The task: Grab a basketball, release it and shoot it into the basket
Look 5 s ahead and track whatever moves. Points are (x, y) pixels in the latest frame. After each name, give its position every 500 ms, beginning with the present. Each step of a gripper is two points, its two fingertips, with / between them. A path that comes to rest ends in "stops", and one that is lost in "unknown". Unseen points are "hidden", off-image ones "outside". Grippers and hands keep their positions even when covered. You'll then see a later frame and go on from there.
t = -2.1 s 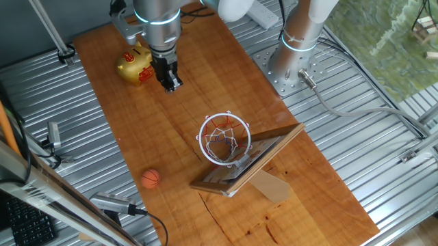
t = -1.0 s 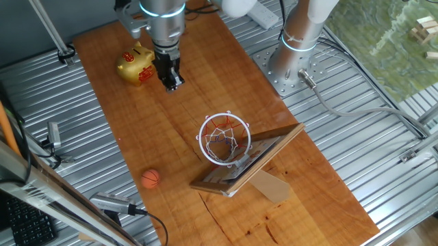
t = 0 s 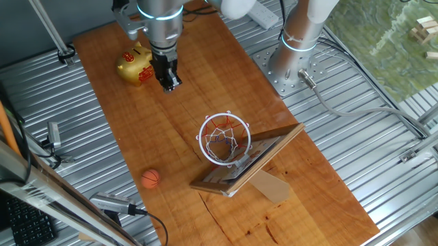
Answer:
gripper: (167, 92)/(167, 92) (165, 92)/(165, 92) (150, 95)/(150, 95) (131, 119)/(131, 119) (132, 152)/(132, 152) (143, 183)/(143, 183) (150, 189)/(150, 189) (150, 186)/(150, 186) (150, 177)/(150, 177) stops

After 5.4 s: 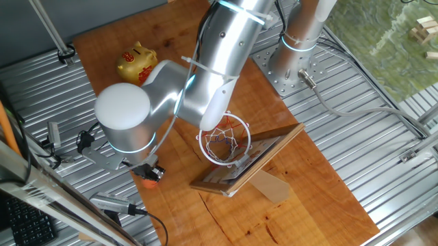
small orange basketball: (151, 179) (151, 179) (151, 179) (151, 179) (151, 179) (151, 179) (151, 179) (151, 179) (149, 171) (148, 160) (151, 149)
gripper: (147, 176)/(147, 176) (153, 179)/(142, 173) (158, 181)/(134, 169) (162, 181)/(135, 168) (164, 186)/(138, 173) (162, 186)/(140, 175) (161, 186)/(141, 176) (157, 184)/(145, 178) (156, 175)/(143, 168) (154, 164)/(143, 155) (160, 152)/(149, 140)

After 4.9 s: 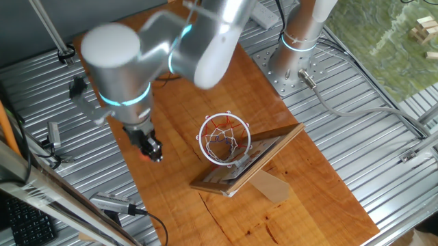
small orange basketball: (148, 152) (161, 140) (166, 134) (168, 132) (168, 131) (168, 130) (168, 130) (170, 125) (192, 117) (207, 121) (219, 128)
gripper: (154, 159)/(143, 149) (167, 148)/(156, 136) (175, 139)/(165, 126) (175, 138)/(165, 125) (175, 138)/(165, 125) (175, 139)/(163, 127) (176, 138)/(164, 127) (176, 135)/(164, 124) (195, 126)/(183, 113) (212, 128)/(200, 115) (227, 138)/(214, 125)

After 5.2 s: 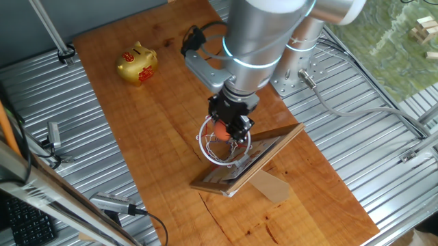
small orange basketball: (223, 131) (229, 131) (229, 132) (229, 132) (226, 133) (224, 139) (203, 130) (179, 111) (198, 120) (228, 143) (207, 121)
gripper: (231, 138)/(219, 125) (237, 138)/(224, 125) (236, 140)/(224, 127) (235, 140)/(223, 127) (233, 141)/(221, 128) (231, 141)/(218, 130) (235, 143)/(216, 126) (239, 145)/(212, 121) (236, 144)/(214, 125) (232, 141)/(209, 122) (207, 127)/(185, 108)

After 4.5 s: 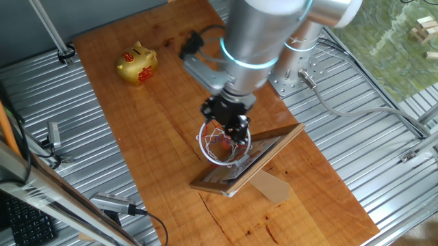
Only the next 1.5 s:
small orange basketball: (228, 143) (207, 121) (187, 99) hidden
gripper: (232, 141)/(209, 122) (207, 127)/(185, 108) (180, 118)/(162, 96) (174, 119)/(162, 103)

